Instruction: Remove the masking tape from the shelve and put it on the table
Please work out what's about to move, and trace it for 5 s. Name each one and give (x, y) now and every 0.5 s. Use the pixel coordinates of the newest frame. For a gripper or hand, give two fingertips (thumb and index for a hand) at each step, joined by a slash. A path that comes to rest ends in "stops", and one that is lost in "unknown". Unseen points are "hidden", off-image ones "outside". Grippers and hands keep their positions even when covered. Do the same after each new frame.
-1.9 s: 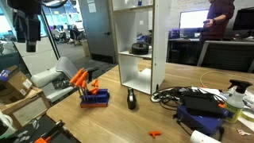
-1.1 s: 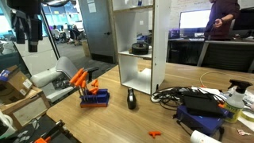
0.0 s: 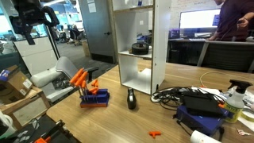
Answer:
white VR controller: hidden hidden hidden hidden hidden (1, 46) (3, 47) (7, 49) (12, 52) (18, 54) (22, 56)
human hand on the left: outside outside outside outside outside (2, 47)/(7, 44) (4, 47)/(10, 45) (9, 48)/(14, 46) (15, 51)/(20, 48) (21, 53)/(26, 50) (24, 55)/(29, 53)
middle human hand: (211, 40)/(207, 40) (211, 40)/(207, 40) (211, 40)/(207, 40) (211, 40)/(207, 40) (212, 40)/(208, 40) (218, 40)/(215, 39) outside outside outside outside outside
gripper: (55, 38)/(34, 45) (66, 28)/(51, 35) (90, 29)/(76, 36) (110, 37)/(97, 43) (121, 39)/(109, 46) (125, 45)/(113, 51) (127, 43)/(116, 48) (131, 40)/(121, 45) (134, 42)/(123, 47) (136, 47)/(126, 51) (141, 46)/(131, 50)

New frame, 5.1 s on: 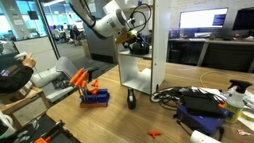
black tape roll: (140, 48) (142, 48) (143, 48) (144, 47) (144, 42) (139, 41) (129, 42) (120, 56) (121, 75) (121, 97) (123, 112)
white VR controller: (23, 57) (23, 57) (21, 54) (11, 47) (2, 42) hidden hidden hidden hidden hidden hidden
human hand on the left: (25, 56)/(30, 54) (25, 57)/(30, 54) (23, 54)/(28, 51) (13, 47)/(19, 45) (3, 42)/(9, 41) outside outside outside outside outside outside
gripper: (143, 47)/(132, 51) (142, 48)/(134, 51) (142, 49)/(138, 50) (143, 48)/(139, 50) (140, 44)/(136, 46) (135, 42)/(130, 43) (125, 41)/(120, 42) (113, 54)/(109, 52) (119, 71)/(116, 68) (118, 93)/(114, 90) (120, 105)/(117, 102)

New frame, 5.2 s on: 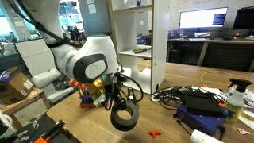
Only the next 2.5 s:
black tape roll: (125, 116) (124, 128) (121, 132) (125, 129) stops
gripper: (122, 110)/(118, 106) (122, 122)/(119, 118) (122, 124)/(119, 119) (127, 124)/(120, 113) (125, 110)/(118, 101) (100, 87)/(95, 81)

